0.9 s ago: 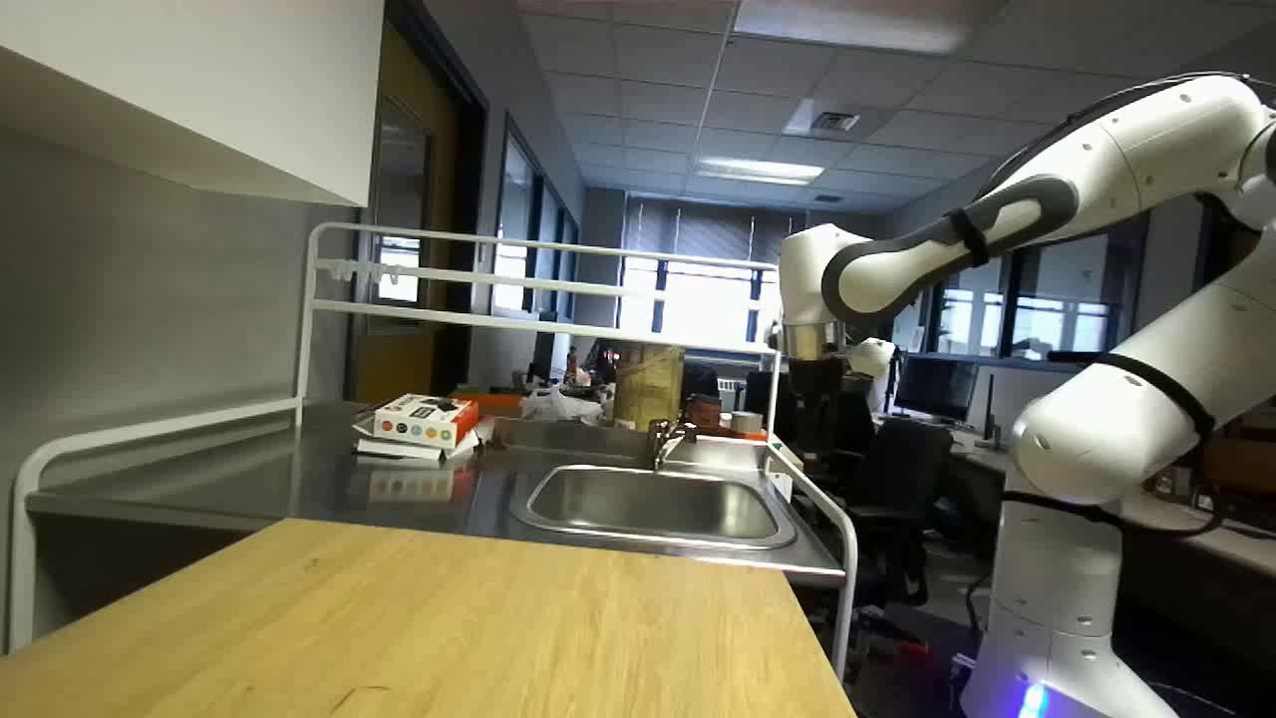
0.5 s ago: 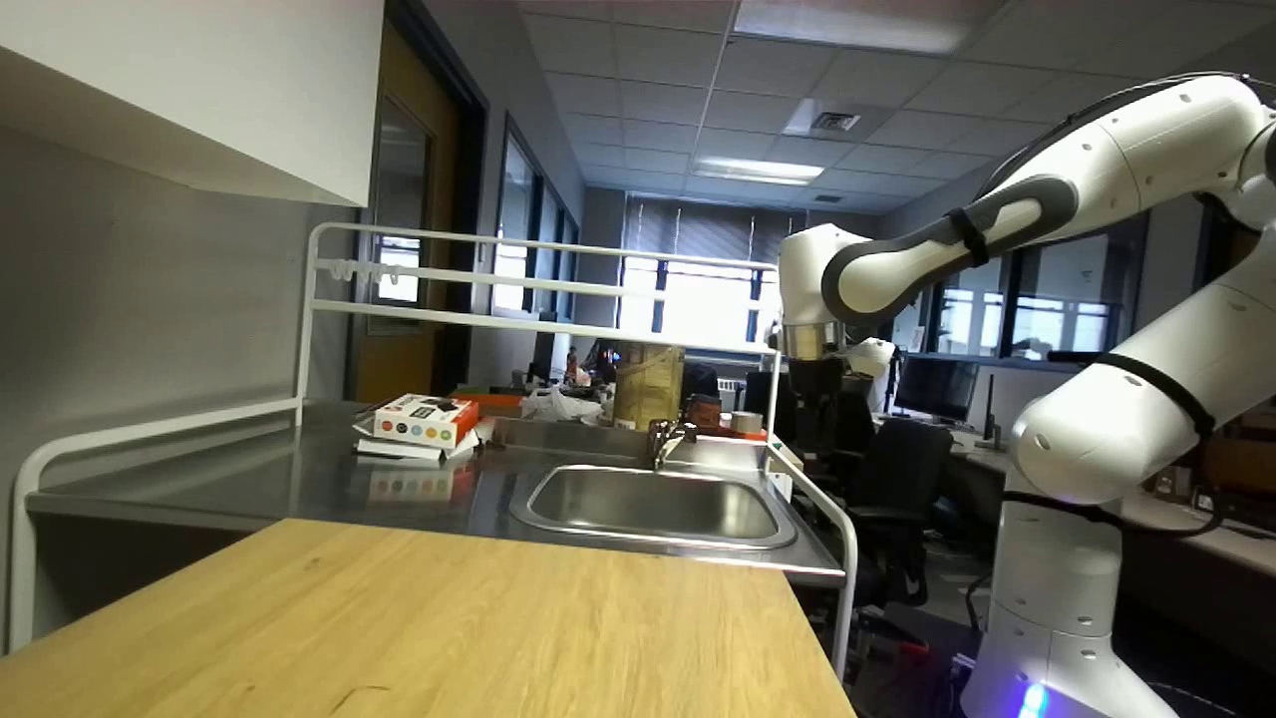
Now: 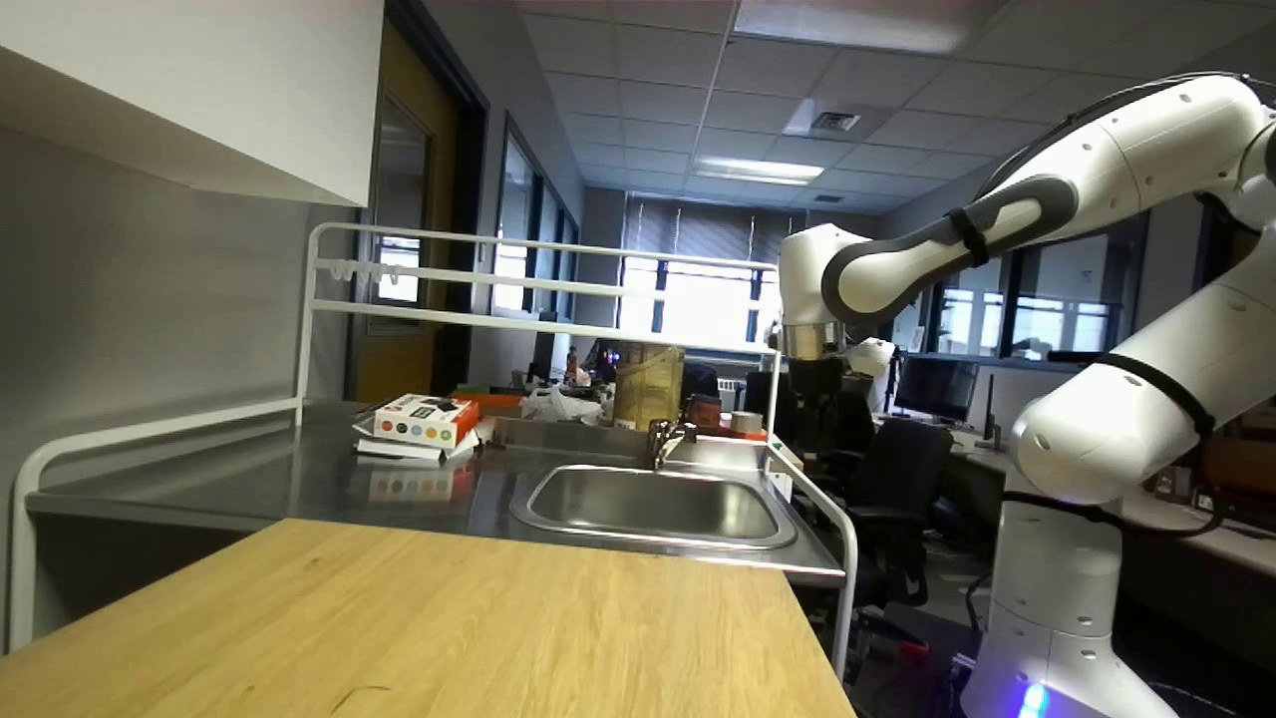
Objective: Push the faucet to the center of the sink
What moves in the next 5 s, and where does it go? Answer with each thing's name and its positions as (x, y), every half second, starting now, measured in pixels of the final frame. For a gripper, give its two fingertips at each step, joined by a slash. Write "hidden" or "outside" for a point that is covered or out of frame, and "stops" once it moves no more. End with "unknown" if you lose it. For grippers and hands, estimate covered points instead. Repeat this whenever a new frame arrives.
gripper: (828, 448)/(816, 470) (828, 448)/(816, 470) (828, 448)/(816, 469) (826, 446)/(814, 468) (812, 439)/(799, 461) (775, 430)/(756, 451) (737, 422)/(706, 434) (722, 420)/(681, 422) (717, 431)/(674, 431) (705, 439)/(676, 439) (693, 443)/(687, 443)

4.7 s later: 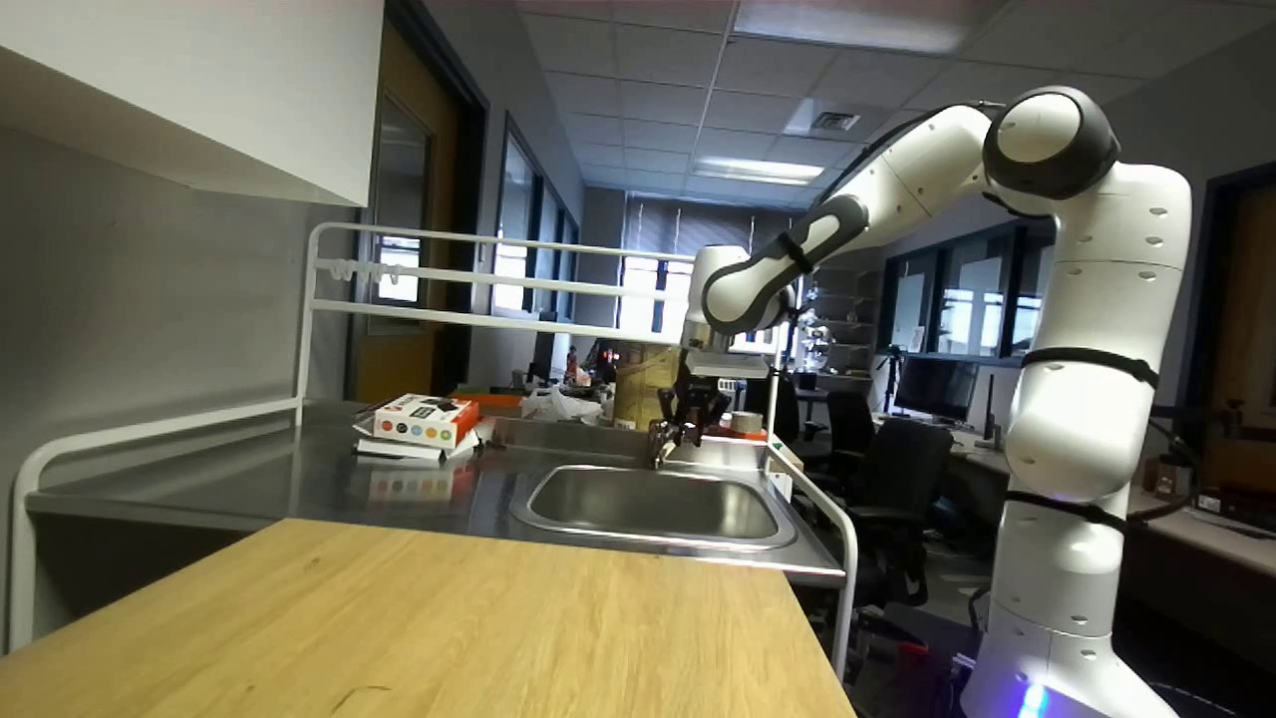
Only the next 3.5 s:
gripper: (699, 441)/(681, 441) (692, 444)/(688, 444) (690, 445)/(689, 445) (682, 451)/(681, 451) (671, 459)/(669, 459) (672, 458)/(662, 459) stops

